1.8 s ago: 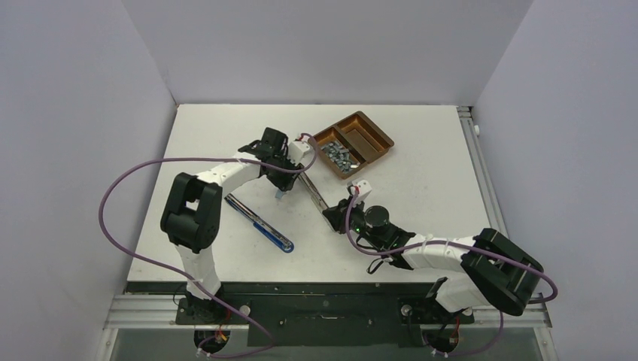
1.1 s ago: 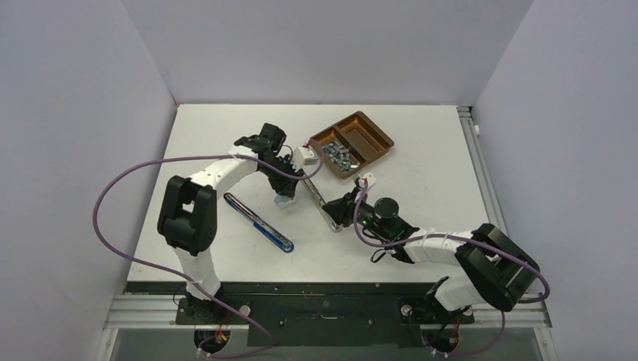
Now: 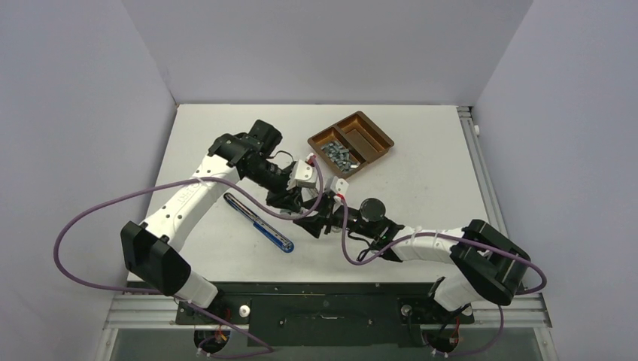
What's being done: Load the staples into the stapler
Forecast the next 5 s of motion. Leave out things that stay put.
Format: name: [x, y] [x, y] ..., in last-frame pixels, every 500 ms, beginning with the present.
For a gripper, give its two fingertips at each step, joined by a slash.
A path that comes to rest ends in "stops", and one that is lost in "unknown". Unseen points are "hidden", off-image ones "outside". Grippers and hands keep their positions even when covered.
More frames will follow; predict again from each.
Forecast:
robot's left gripper: [302, 204]/[301, 210] [302, 212]/[300, 218] [304, 208]/[302, 214] [296, 197]/[295, 203] [287, 187]/[286, 209] [269, 158]/[279, 185] [256, 162]/[270, 189] [256, 161]/[271, 187] [255, 162]/[271, 187] [227, 152]/[252, 167] [209, 152]/[238, 161]
robot's right gripper: [293, 219]/[300, 204] [293, 222]/[298, 209] [298, 222]/[302, 213] [308, 218]/[313, 210] [312, 219]/[318, 211] [306, 224]/[313, 218] [294, 219]/[302, 213] [298, 222]/[306, 217] [299, 228]/[314, 217] [287, 215]/[305, 202] [253, 228]/[267, 210]

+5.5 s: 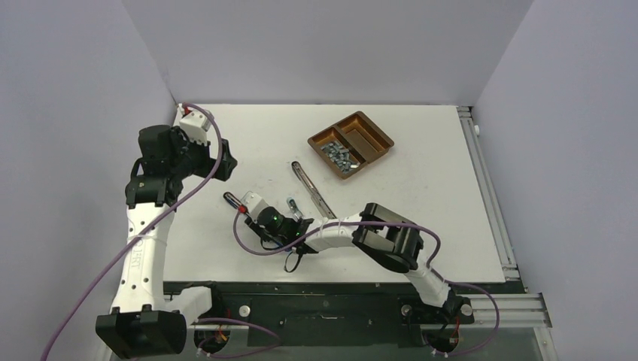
long blue stapler: [258, 222] [265, 220] [271, 217] stops
brown tray of staples: [351, 145] [351, 145] [351, 145] [351, 145] [351, 145] [351, 145] [352, 145] [353, 145] [375, 166] [396, 189] [416, 209]
robot's left gripper: [206, 152]/[236, 161] [205, 151]/[235, 161] [207, 150]/[237, 162] [209, 150]/[238, 162] [210, 149]/[239, 162] [219, 154]/[244, 168] [225, 157]/[248, 170] [225, 158]/[249, 170] [228, 159]/[251, 172] [239, 165]/[260, 180] [238, 165]/[260, 182]
robot's right gripper: [257, 226]/[263, 219] [265, 220]/[272, 216] [266, 220]/[277, 216] [260, 203]/[274, 194] [330, 116]/[356, 113] [339, 132]/[354, 129] [341, 142]/[355, 138] [347, 146]/[353, 145] [371, 165]/[376, 165] [407, 198]/[413, 198] [410, 205]/[423, 207]

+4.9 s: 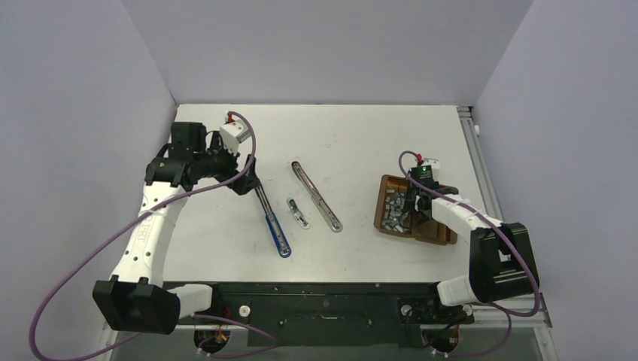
robot's right gripper: [411, 206]/[421, 207] [408, 175]/[435, 186] [388, 196]/[406, 204] [393, 205]/[410, 221] [398, 206]/[414, 223] [404, 203]/[421, 217] [405, 207]/[417, 216] [408, 205]/[423, 219] [409, 206]/[420, 217] [412, 207]/[417, 213] [414, 207]/[419, 212]

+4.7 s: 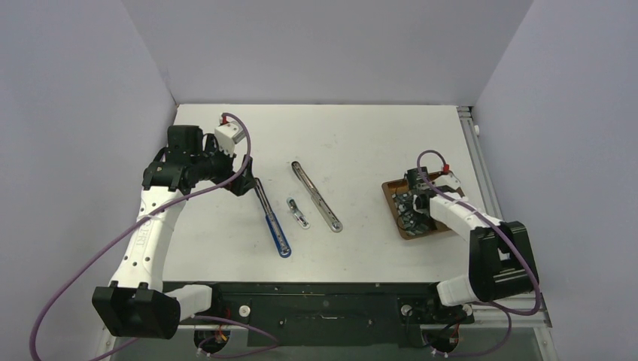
robot's right gripper: [413, 208]/[418, 213] [413, 208]/[418, 212] [384, 193]/[390, 196] [363, 211]/[369, 213] [358, 210]/[375, 214] [399, 187]/[414, 195] [407, 206]/[419, 213] [406, 213]/[416, 219] [408, 212]/[414, 216] [410, 211]/[413, 213] [395, 198]/[398, 199]

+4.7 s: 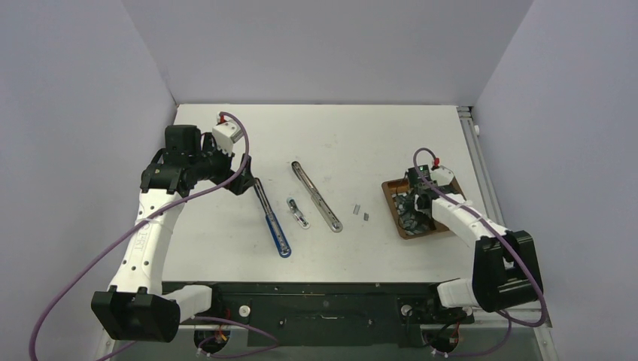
robot's right gripper: [411, 209]/[414, 211] [382, 194]/[385, 195] [365, 204]/[369, 205] [373, 196]/[382, 199] [411, 199]/[422, 206] [408, 198]/[417, 206] [407, 198]/[416, 205] [410, 198]/[415, 203] [412, 199]/[415, 202] [406, 193]/[409, 195] [405, 197]/[415, 205]

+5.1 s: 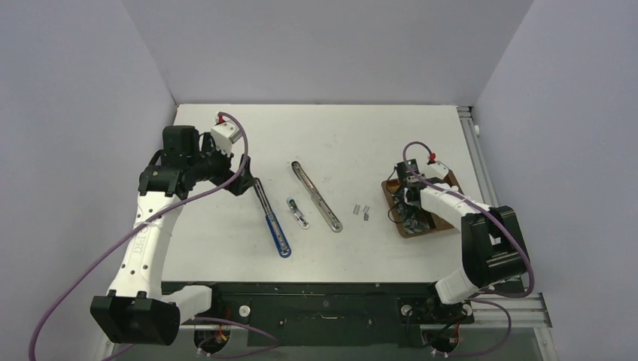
robot's right gripper: [404, 197]/[415, 205] [407, 191]/[417, 200] [408, 196]/[417, 204] [413, 197]/[417, 201] [415, 196]/[418, 199] [383, 197]/[387, 199] [371, 204]/[375, 206] [382, 193]/[393, 198] [413, 195]/[423, 201] [409, 202]/[419, 209] [413, 203]/[418, 206]

